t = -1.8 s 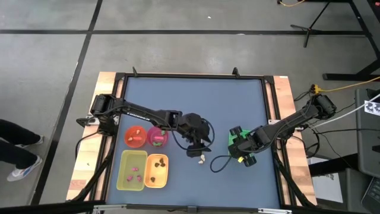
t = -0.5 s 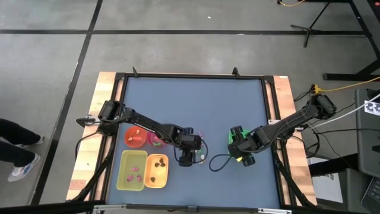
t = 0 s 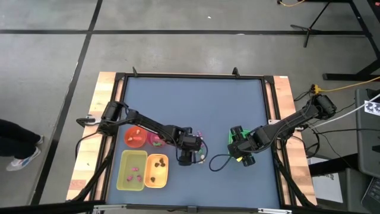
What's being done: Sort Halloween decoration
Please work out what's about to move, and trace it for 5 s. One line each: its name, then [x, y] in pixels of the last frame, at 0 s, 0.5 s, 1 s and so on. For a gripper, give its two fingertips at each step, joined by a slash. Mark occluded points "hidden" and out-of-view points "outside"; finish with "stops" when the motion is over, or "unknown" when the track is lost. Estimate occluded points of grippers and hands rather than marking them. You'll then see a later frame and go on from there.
robot's left gripper: [192, 146]/[192, 154] [192, 148]/[191, 153] [192, 149]/[191, 151] [191, 150]/[191, 152] [184, 157]/[184, 159] [145, 171]/[146, 173] [130, 174]/[131, 176] [128, 171]/[131, 178] stops
robot's right gripper: [236, 152]/[233, 144] [236, 152]/[233, 144] [236, 152]/[233, 144] [236, 152]/[233, 144] [235, 152]/[233, 144] [235, 152]/[232, 144] [219, 149]/[217, 141] [204, 132]/[205, 124] [201, 134]/[202, 126] [199, 137]/[200, 129] [200, 135]/[201, 132]

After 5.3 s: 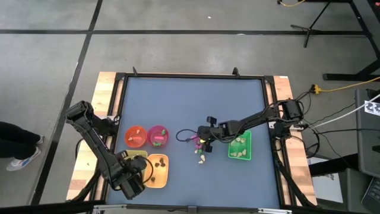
magenta Halloween figurine: hidden hidden [188, 149] [181, 150] [179, 149] [179, 149] [179, 149] [178, 149] [178, 149] hidden hidden
robot's left gripper: [132, 170]/[136, 178] [144, 167]/[147, 174] [165, 154]/[167, 162] [180, 145]/[181, 154] [181, 146]/[181, 151] [181, 147]/[181, 150] [181, 148]/[181, 149] [181, 148]/[181, 149] [181, 149]/[181, 151] [158, 170]/[158, 172] [133, 172]/[133, 174]
robot's right gripper: [200, 135]/[200, 134] [200, 135]/[200, 134] [191, 146]/[191, 145] [183, 150]/[183, 149] [182, 150]/[182, 149] [181, 150]/[181, 149] [181, 149]/[181, 148] [181, 149]/[181, 148] [183, 151]/[181, 146] [192, 149]/[192, 143] [193, 142]/[193, 136]

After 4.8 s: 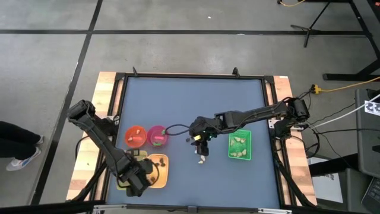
robot's left gripper: [138, 173]/[138, 175] [131, 171]/[132, 174] [132, 169]/[135, 175] [133, 169]/[135, 175] [133, 169]/[136, 175] [133, 169]/[136, 175] [133, 169]/[136, 175] [133, 169]/[136, 175] [135, 169]/[137, 176] [136, 170]/[138, 176] [152, 162]/[155, 169]
robot's right gripper: [191, 144]/[192, 138] [197, 143]/[197, 137] [199, 145]/[199, 140] [199, 144]/[199, 139] [199, 143]/[199, 138] [199, 141]/[199, 141] [198, 140]/[198, 140] [182, 139]/[182, 139] [160, 139]/[160, 139] [159, 142]/[158, 137] [169, 142]/[168, 135]

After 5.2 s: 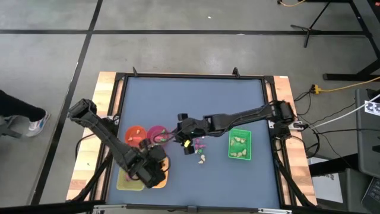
robot's left gripper: [161, 156]/[163, 162] [176, 139]/[178, 145] [187, 133]/[190, 138] [188, 137]/[190, 142] [188, 136]/[191, 141] [188, 139]/[189, 141] [189, 140]/[189, 141] [180, 157]/[181, 159] [158, 169]/[158, 173] [157, 166]/[158, 174] [157, 166]/[159, 174]
robot's right gripper: [174, 140]/[172, 133] [203, 139]/[201, 131] [221, 135]/[221, 127] [222, 137]/[223, 130] [223, 138]/[223, 130] [223, 138]/[223, 130] [223, 138]/[223, 130] [221, 138]/[221, 130] [214, 139]/[215, 131] [206, 137]/[206, 130] [204, 140]/[203, 134]

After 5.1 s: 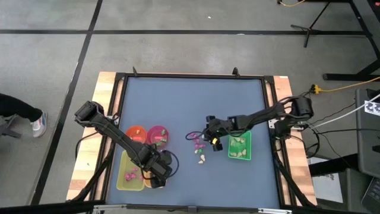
robot's left gripper: [158, 165]/[160, 173] [159, 165]/[161, 173] [159, 165]/[161, 173] [159, 165]/[161, 173] [160, 165]/[162, 173] [180, 153]/[180, 162] [189, 149]/[188, 157] [191, 147]/[191, 155] [193, 149]/[192, 157] [195, 151]/[194, 159] [195, 153]/[195, 158]
robot's right gripper: [204, 140]/[203, 133] [203, 140]/[201, 134] [203, 141]/[201, 135] [203, 140]/[202, 137] [203, 139]/[202, 136] [192, 143]/[192, 141] [190, 153]/[189, 151] [189, 154]/[188, 152] [189, 153]/[188, 151] [190, 157]/[189, 155] [191, 158]/[190, 156]

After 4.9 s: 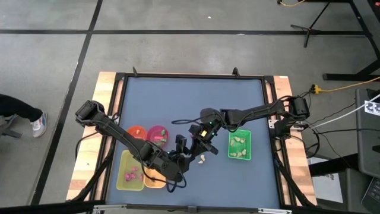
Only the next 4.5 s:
robot's left gripper: [195, 153]/[195, 159] [195, 154]/[195, 157] [195, 154]/[195, 156] [195, 154]/[195, 155] [183, 154]/[183, 155] [147, 140]/[147, 142] [138, 136]/[138, 137] [137, 134]/[138, 139] [141, 136]/[141, 142] [141, 136]/[142, 143]
robot's right gripper: [191, 158]/[190, 156] [191, 158]/[190, 156] [190, 157]/[189, 155] [191, 154]/[188, 150] [192, 141]/[191, 136] [193, 135]/[193, 130] [193, 135]/[193, 130] [193, 135]/[192, 129] [192, 134]/[192, 128] [191, 138]/[190, 132]

